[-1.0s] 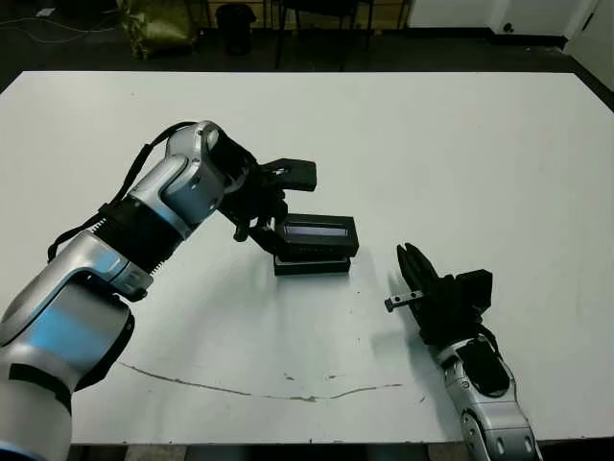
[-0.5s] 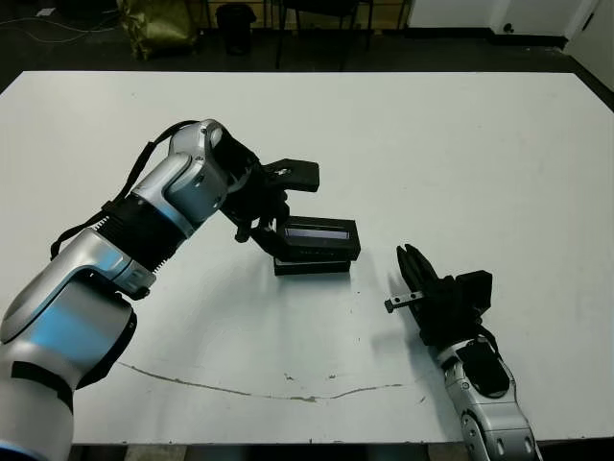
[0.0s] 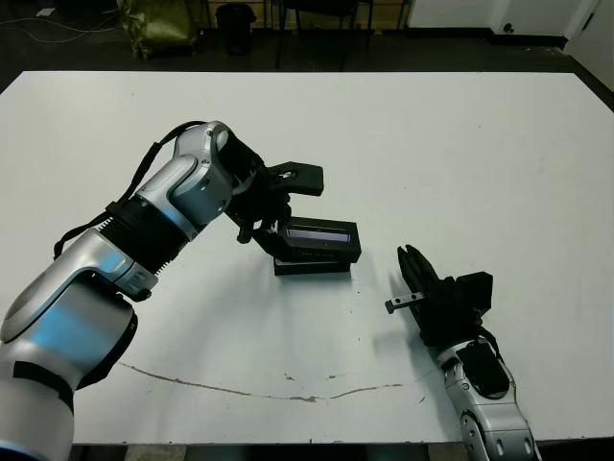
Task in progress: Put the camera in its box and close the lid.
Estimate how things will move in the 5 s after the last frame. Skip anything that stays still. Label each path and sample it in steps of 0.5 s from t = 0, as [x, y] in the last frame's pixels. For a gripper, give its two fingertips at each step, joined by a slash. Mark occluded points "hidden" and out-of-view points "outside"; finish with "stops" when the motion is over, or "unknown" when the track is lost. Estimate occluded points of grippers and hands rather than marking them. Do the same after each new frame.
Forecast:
black box lid: [319, 240] [318, 242] [317, 243] [317, 245] [314, 245] [313, 246] [313, 246] [313, 247] [311, 250] stops
left gripper: [293, 256]/[293, 222] [292, 258]/[292, 224] [291, 260]/[291, 226] [290, 262]/[291, 228] [287, 262]/[289, 228] [286, 264]/[288, 230] [285, 264]/[287, 230] [285, 266]/[286, 231] [283, 271]/[284, 236] [279, 283]/[284, 230] [277, 294]/[284, 221]

